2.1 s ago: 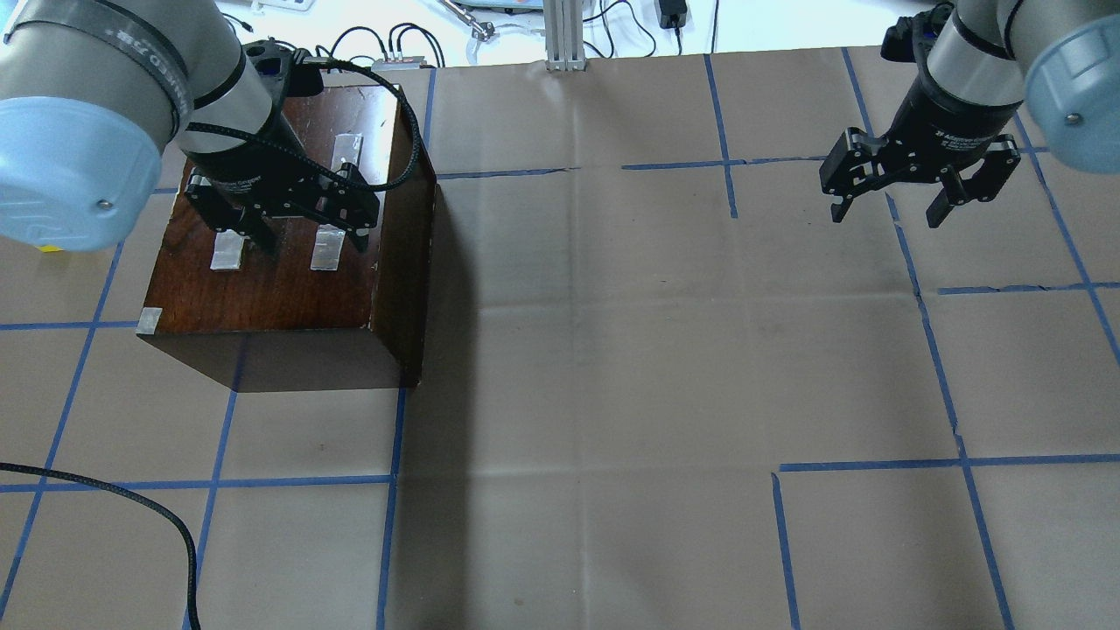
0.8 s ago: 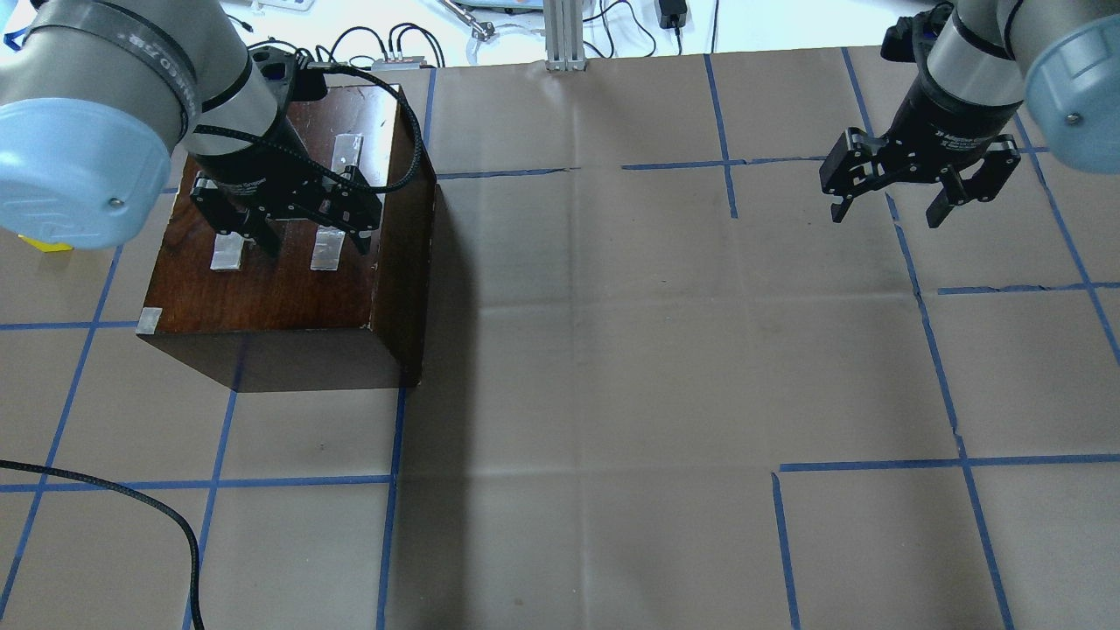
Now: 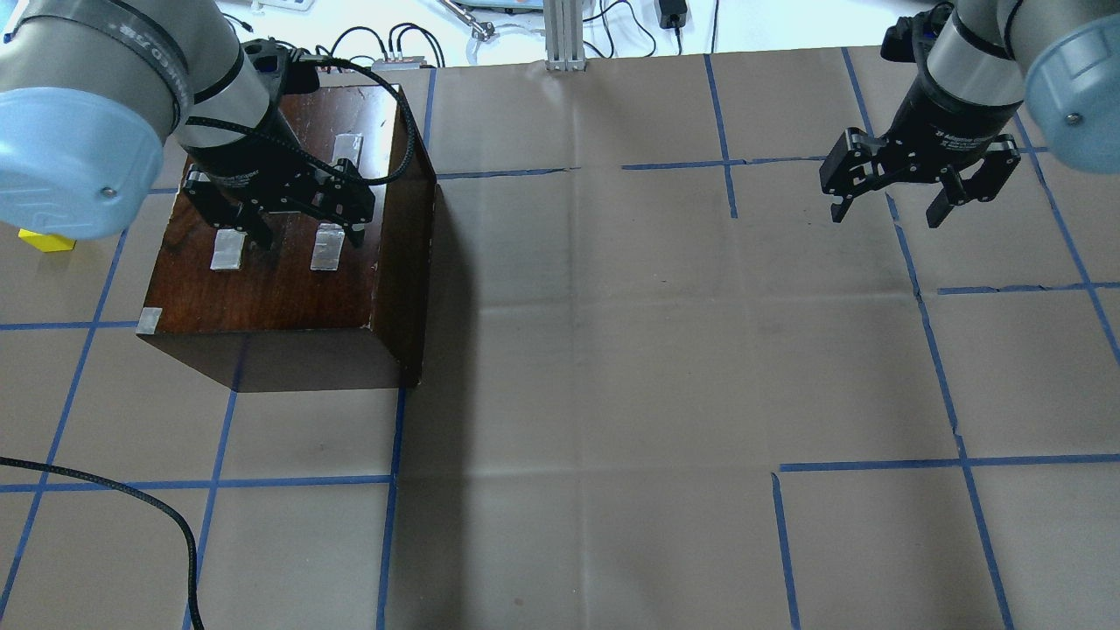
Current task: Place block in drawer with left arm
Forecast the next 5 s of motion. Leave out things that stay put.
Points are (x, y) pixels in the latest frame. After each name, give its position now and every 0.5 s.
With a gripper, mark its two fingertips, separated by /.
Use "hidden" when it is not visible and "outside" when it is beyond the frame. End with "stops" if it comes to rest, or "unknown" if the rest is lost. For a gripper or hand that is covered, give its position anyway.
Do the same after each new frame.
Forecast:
light wooden drawer: hidden hidden hidden hidden hidden hidden hidden hidden hidden (260, 231) (233, 233)
robot's left gripper: (275, 243)/(358, 239) (233, 224)/(318, 218) (88, 208)/(170, 205) (48, 210)/(118, 200) (97, 223)/(149, 212) (115, 233)/(162, 220) (129, 240)/(175, 226) (143, 242)/(186, 227) (145, 239)/(188, 225) (131, 244)/(177, 234) (89, 258)/(140, 249)

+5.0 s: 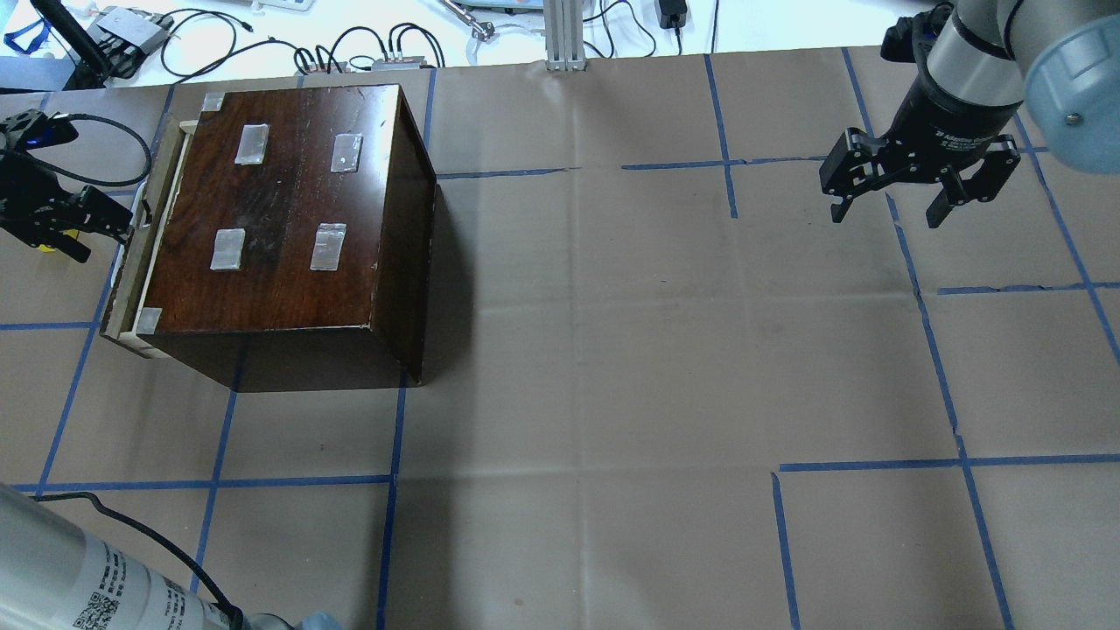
light wooden drawer: (235, 233) (213, 234) (182, 236) (170, 237) stops
robot's left gripper: (92, 257)/(143, 248) (58, 270)/(110, 259) (28, 276)/(81, 265) (3, 278)/(58, 268) outside/(25, 240) outside/(24, 225) outside/(50, 228) (24, 231)/(77, 229) (41, 231)/(76, 230) outside/(28, 197) outside

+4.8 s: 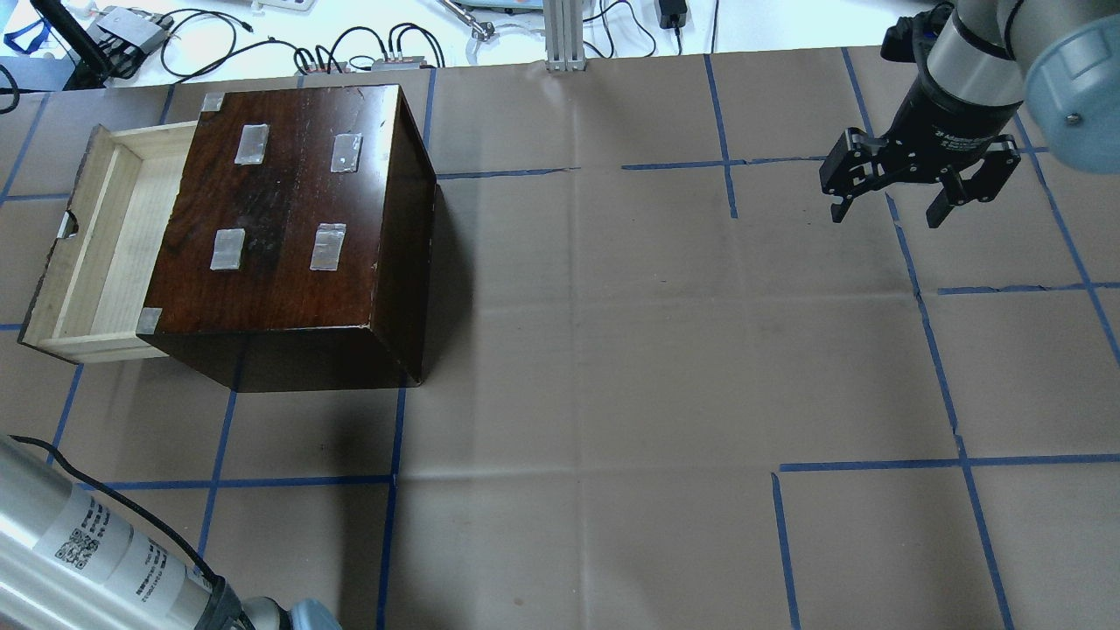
yellow block: hidden hidden (49, 218) (129, 236) (138, 240) stops
robot's left gripper: outside outside (87, 231)/(125, 230) (130, 239)/(166, 237) (139, 242)/(173, 240) (128, 237)/(176, 235) (108, 221)/(159, 220) (96, 186)/(169, 186) (203, 187)/(283, 182) (290, 204)/(371, 197) (301, 236)/(381, 231)

